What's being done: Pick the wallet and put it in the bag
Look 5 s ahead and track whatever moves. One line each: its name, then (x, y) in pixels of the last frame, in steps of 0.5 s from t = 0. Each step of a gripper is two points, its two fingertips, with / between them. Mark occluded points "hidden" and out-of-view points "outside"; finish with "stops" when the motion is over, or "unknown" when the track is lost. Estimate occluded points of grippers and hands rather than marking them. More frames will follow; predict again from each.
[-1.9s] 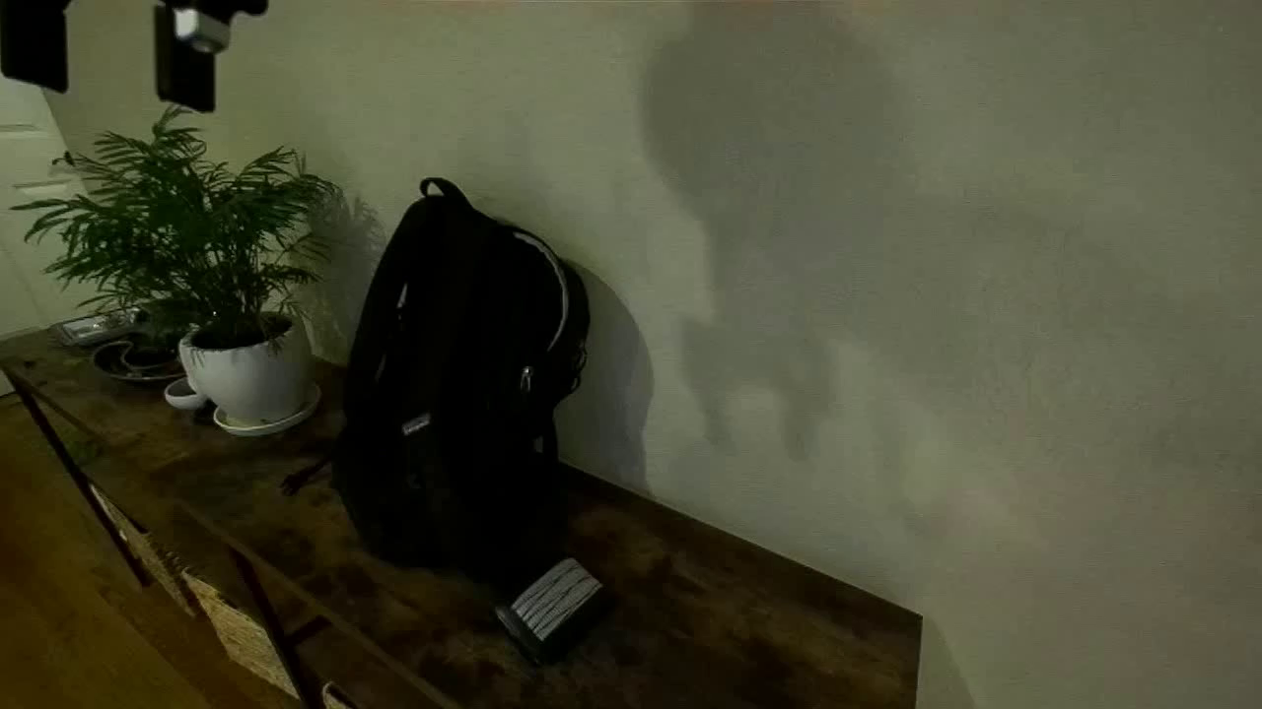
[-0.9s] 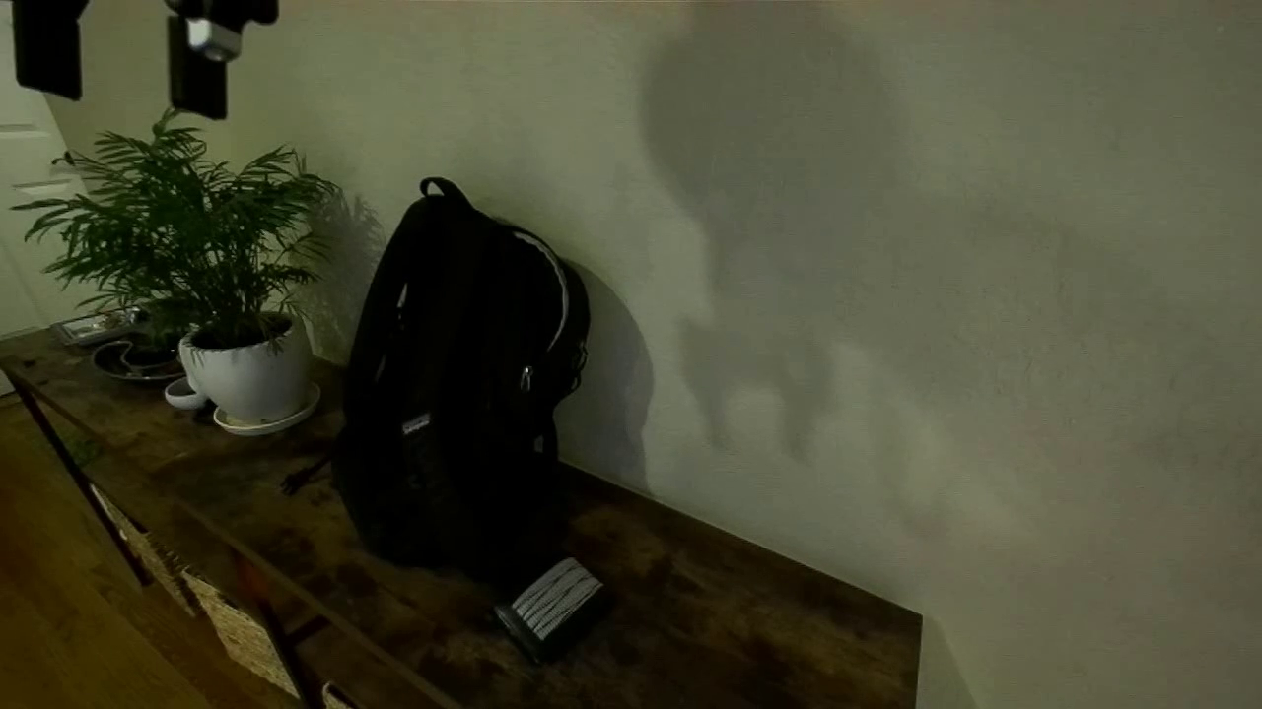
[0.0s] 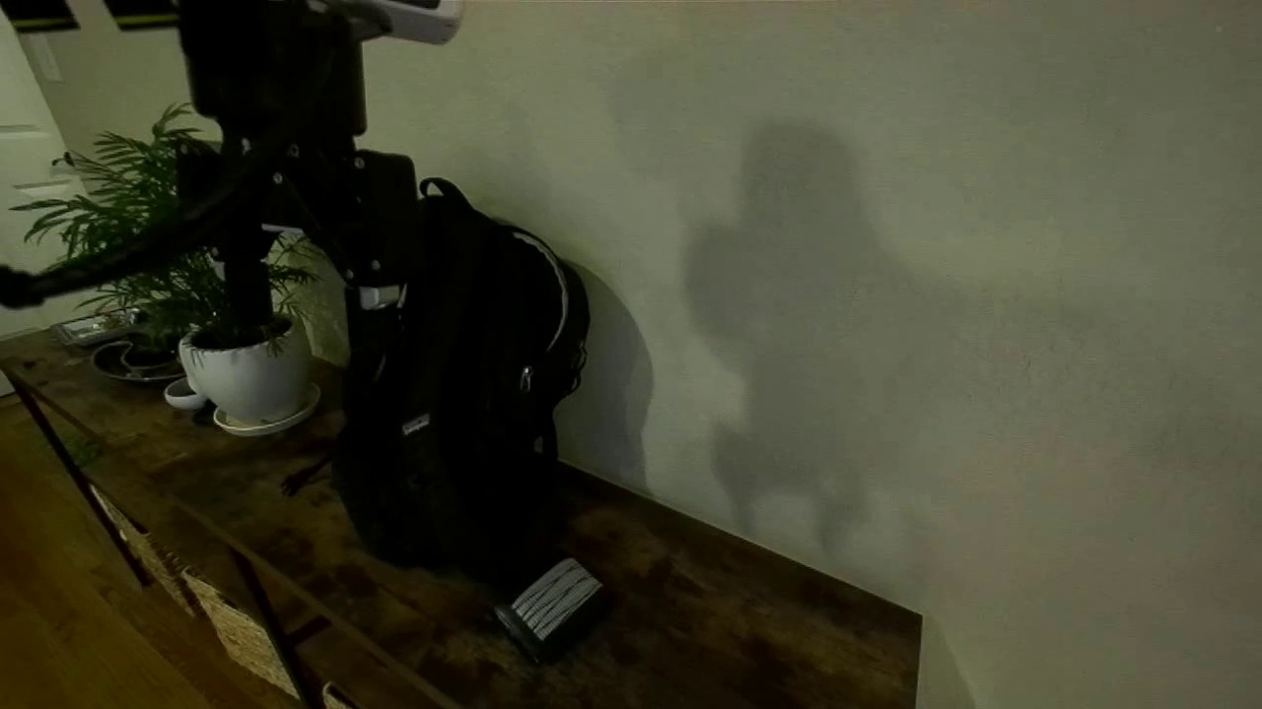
black robot gripper: (252, 323)/(375, 354) (279, 348)/(394, 380) (333, 420)/(433, 454) (380, 499)/(473, 529) (401, 538)/(489, 563) (408, 551)/(494, 574) (442, 573)/(515, 593) (470, 588)/(533, 609) (484, 597)/(541, 616) (497, 604)/(551, 621) (507, 603)/(562, 616)

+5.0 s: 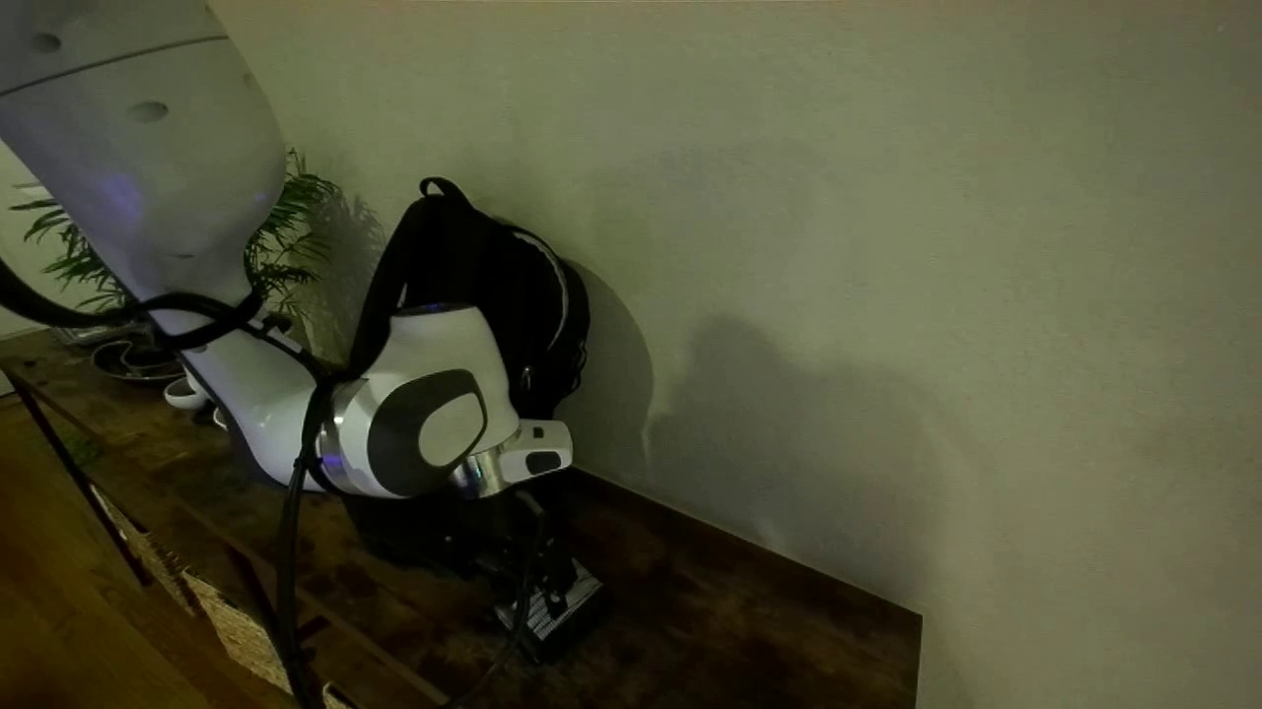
striped wallet: (552, 609) (554, 609) (562, 607) (565, 603) (571, 606) (578, 608) (574, 597) (564, 589) stops
black robot gripper: (507, 603)/(562, 616) (509, 606)/(557, 615) (510, 601)/(559, 582) (512, 598)/(562, 567) (530, 606)/(581, 567) (546, 614)/(598, 569) (540, 608)/(604, 567) (526, 605)/(595, 568) (526, 605)/(596, 570) (532, 599)/(604, 565) (529, 574)/(611, 555)

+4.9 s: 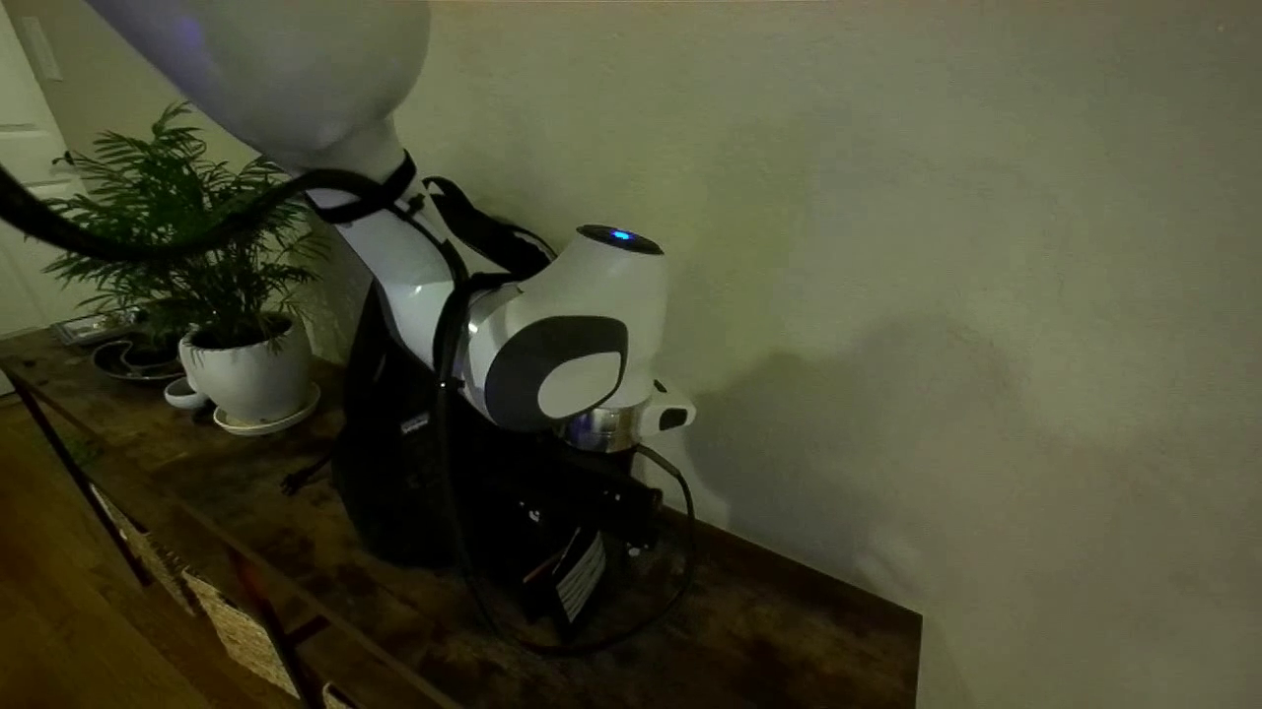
striped wallet: (564, 585) (564, 585) (564, 585) (564, 585) (564, 585) (564, 585) (563, 585) (559, 584) (555, 583) (543, 573) (514, 544)
black robot gripper: (530, 577)/(611, 557) (521, 557)/(608, 541) (517, 561)/(600, 540) (513, 566)/(593, 540) (518, 572)/(592, 547) (525, 578)/(592, 556) (531, 583)/(590, 565) (534, 582)/(581, 575) (536, 581)/(572, 586) (529, 570)/(556, 583) (500, 538)/(528, 553)

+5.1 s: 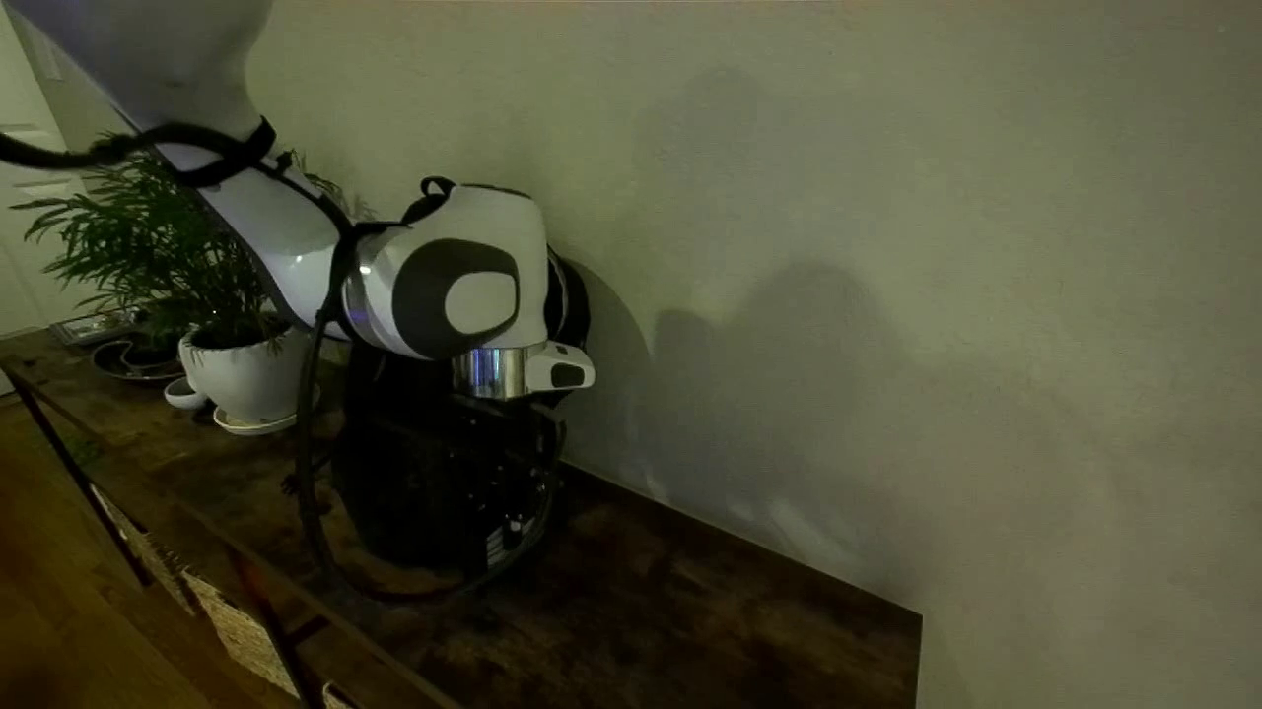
striped wallet: (507, 536) (479, 478) (475, 410) (488, 362) (509, 324) (523, 301) (534, 297) (546, 301) (553, 310) (551, 316) (541, 329)
black robot gripper: (493, 530)/(521, 546) (463, 478)/(489, 490) (459, 410)/(485, 421) (473, 364)/(498, 375) (495, 326)/(521, 335) (511, 305)/(537, 311) (523, 301)/(548, 307) (534, 305)/(558, 309) (541, 312)/(565, 316) (537, 318)/(561, 323) (524, 339)/(550, 343)

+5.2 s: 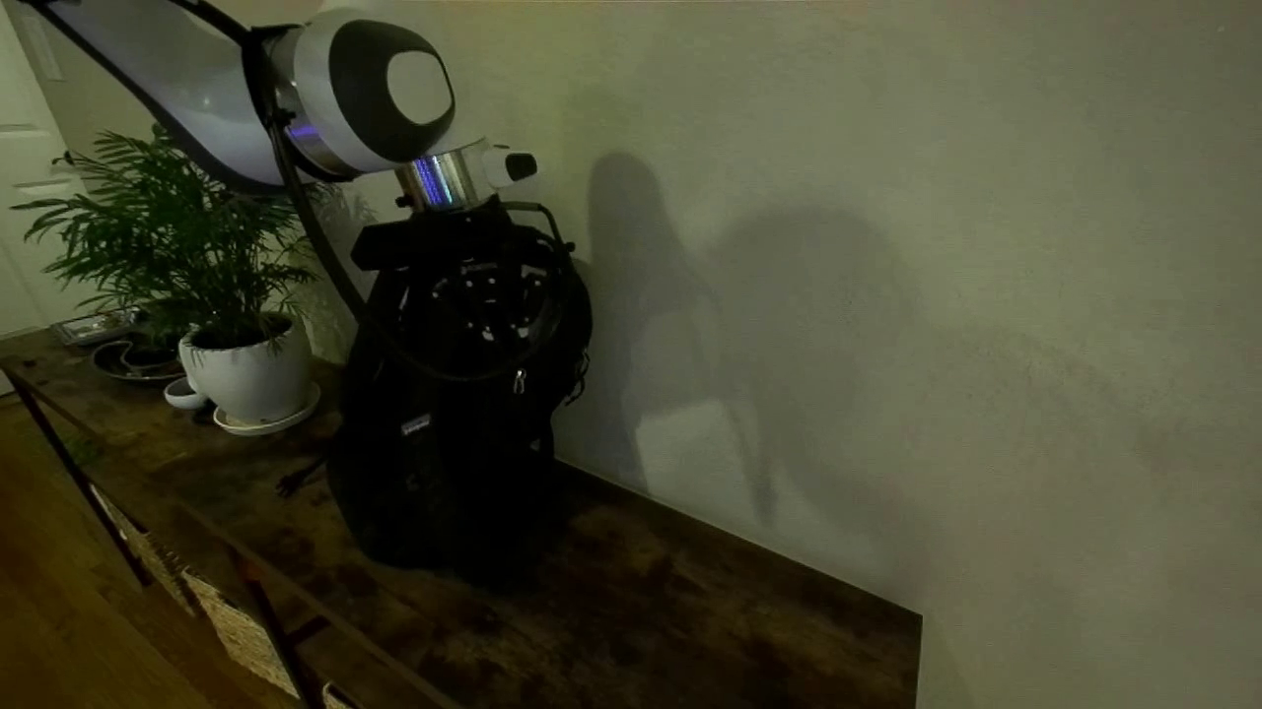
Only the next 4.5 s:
black robot gripper: (519, 349)/(544, 353) (513, 353)/(539, 356) (519, 353)/(542, 354) (508, 357)/(532, 359) (493, 366)/(527, 364) (470, 366)/(535, 355) (442, 377)/(531, 367) (419, 386)/(514, 385) (396, 396)/(495, 404) (398, 400)/(495, 407)

